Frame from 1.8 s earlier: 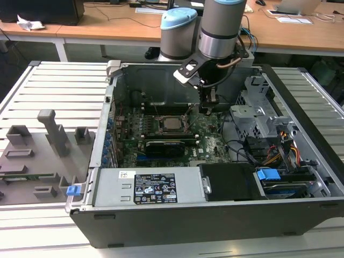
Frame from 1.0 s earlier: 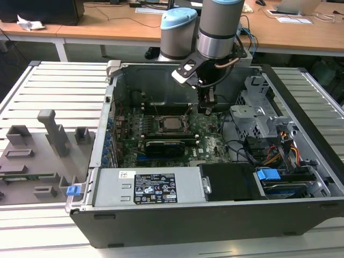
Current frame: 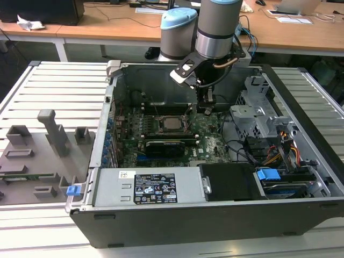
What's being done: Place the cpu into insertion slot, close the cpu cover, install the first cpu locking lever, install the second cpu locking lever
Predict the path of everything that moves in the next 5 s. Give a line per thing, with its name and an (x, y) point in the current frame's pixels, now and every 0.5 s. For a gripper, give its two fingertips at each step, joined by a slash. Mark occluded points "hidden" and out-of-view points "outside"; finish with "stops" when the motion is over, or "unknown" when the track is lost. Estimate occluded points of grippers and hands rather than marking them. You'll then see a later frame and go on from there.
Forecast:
metal CPU socket cover: (190, 116) (189, 116) (189, 115) (189, 115) (188, 115) (188, 115) (187, 115) (186, 115) (184, 116) (181, 118) (178, 120)
gripper: (200, 113)/(200, 113) (199, 113)/(199, 113) (199, 113)/(199, 113) (198, 113)/(198, 113) (198, 113)/(198, 113) (197, 113)/(197, 113) (197, 113)/(197, 113) (195, 113)/(195, 113) (193, 113)/(193, 113) (190, 113)/(190, 113) (186, 115)/(186, 115)

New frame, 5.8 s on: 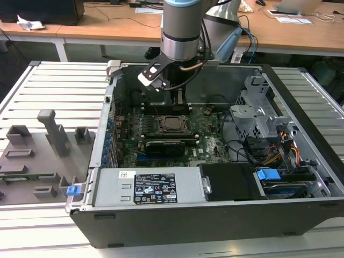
gripper: (175, 115)/(175, 115) (173, 115)/(173, 115) (172, 115)/(172, 115) (171, 115)/(171, 115) (172, 113)/(172, 112) (172, 107)/(172, 107) stops

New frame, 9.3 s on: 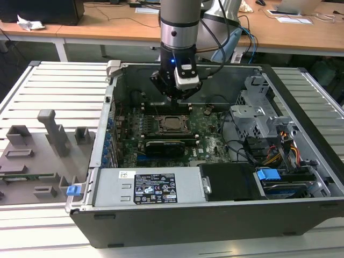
gripper: (174, 109)/(174, 109) (174, 109)/(174, 109) (174, 109)/(174, 109) (174, 109)/(173, 109) (169, 109)/(168, 109) (163, 109)/(162, 109) (156, 109)/(155, 109) (152, 109)/(152, 109) (149, 108)/(149, 108) (148, 106)/(148, 106) (148, 105)/(147, 105)

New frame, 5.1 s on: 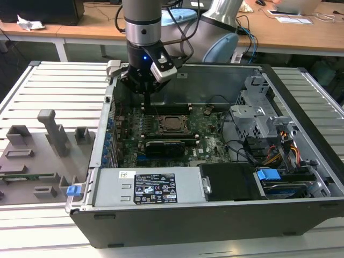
thin metal locking lever: (155, 108) (155, 108) (155, 108) (156, 107) (157, 107) (161, 107) (165, 109) (170, 111) stops
gripper: (148, 105)/(147, 105) (148, 104)/(147, 104) (148, 104)/(148, 104) (150, 104)/(150, 104) (152, 104)/(152, 104) (157, 104)/(157, 104) (166, 105)/(165, 105) stops

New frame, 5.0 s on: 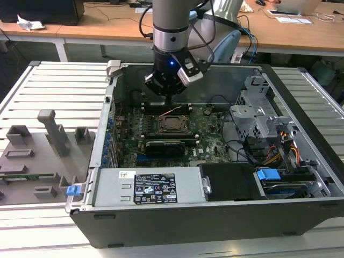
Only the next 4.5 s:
gripper: (168, 105)/(168, 105) (170, 108)/(169, 108) (170, 109)/(170, 109) (171, 109)/(171, 109) (172, 109)/(172, 109) (173, 108)/(173, 108) (175, 109)/(175, 109) (176, 109)/(175, 109) stops

